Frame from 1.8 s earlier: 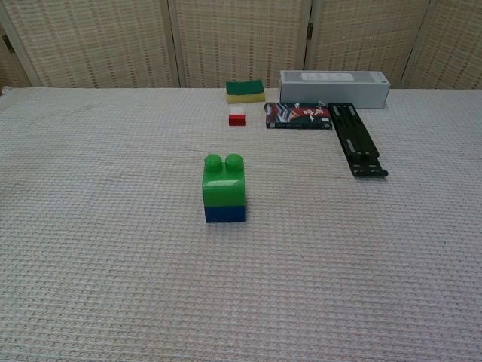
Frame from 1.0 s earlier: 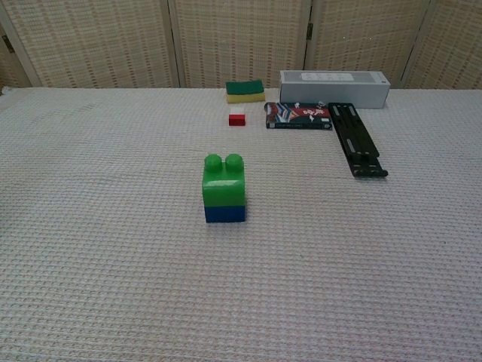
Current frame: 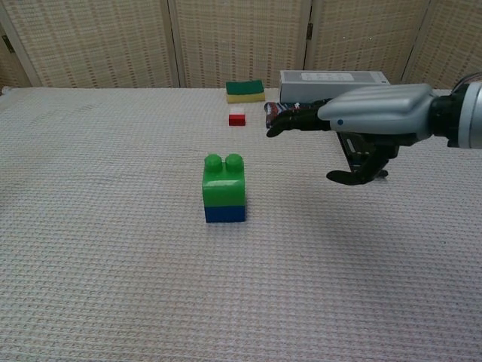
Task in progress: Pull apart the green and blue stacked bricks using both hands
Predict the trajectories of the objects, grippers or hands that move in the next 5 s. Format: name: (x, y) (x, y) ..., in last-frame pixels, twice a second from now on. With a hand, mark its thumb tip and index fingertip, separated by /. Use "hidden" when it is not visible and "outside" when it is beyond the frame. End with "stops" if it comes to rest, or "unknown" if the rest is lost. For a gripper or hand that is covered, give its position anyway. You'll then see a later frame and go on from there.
green toy brick: (224, 183) (224, 183) (222, 182) (218, 182) (222, 184) (222, 184) (222, 184) (224, 186) (224, 187) (220, 178) (212, 157)
blue toy brick: (224, 203) (224, 203) (224, 203) (221, 204) (223, 205) (223, 205) (223, 205) (224, 207) (223, 208) (217, 201) (207, 183)
right robot hand: (328, 176)/(269, 135) (286, 178)/(232, 136) (249, 183)/(199, 139) (238, 192)/(187, 146) (244, 189)/(191, 146) (246, 191)/(190, 154) (249, 200)/(191, 166) (246, 197)/(201, 173) (244, 196)/(203, 172) (240, 188)/(201, 162) (233, 168)/(194, 140)

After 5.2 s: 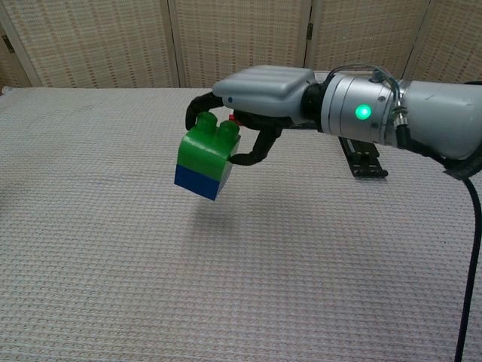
green toy brick: (209, 147) (182, 134) (166, 131) (157, 143) (150, 145) (147, 151) (146, 153) (149, 150) (146, 148) (145, 142) (150, 132)
blue toy brick: (203, 175) (175, 167) (159, 168) (151, 181) (143, 183) (139, 189) (135, 190) (137, 186) (134, 182) (131, 176) (130, 167)
left robot hand: outside (29, 211)/(97, 142) (47, 243)/(130, 179) (90, 205)/(166, 157) (96, 216)/(172, 169) (100, 213)/(169, 171) (109, 211)/(165, 171) (115, 200)/(155, 165) (116, 191)/(147, 158) (113, 184)/(140, 151) (112, 176)/(133, 143)
right robot hand: (230, 159)/(191, 130) (210, 148)/(160, 112) (197, 146)/(144, 107) (189, 158)/(136, 121) (182, 160)/(129, 121) (179, 166)/(128, 127) (178, 167)/(128, 129) (180, 165)/(132, 126) (175, 164)/(129, 125) (174, 159)/(128, 118) (177, 150)/(133, 107)

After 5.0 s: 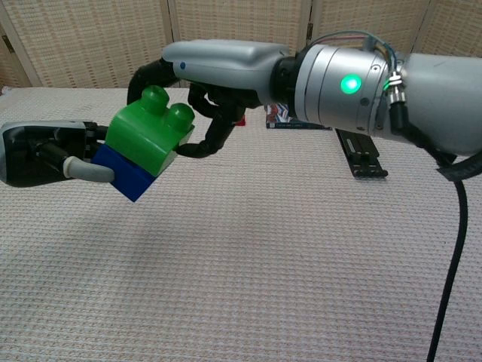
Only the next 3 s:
green toy brick: (150, 132) (157, 97) (270, 87) (349, 143) (355, 174) (355, 219) (355, 219)
blue toy brick: (130, 167) (126, 152) (99, 133) (69, 155) (65, 153) (120, 160) (116, 163)
left robot hand: (112, 176)/(133, 143) (104, 161)/(128, 130) (81, 146)/(102, 108) (53, 173)/(75, 128) (40, 172)/(59, 124) (38, 177)/(66, 106) outside
right robot hand: (177, 150)/(133, 107) (185, 117)/(141, 70) (292, 109)/(254, 64) (368, 157)/(330, 123) (377, 176)/(340, 141) (395, 171)/(347, 116) outside

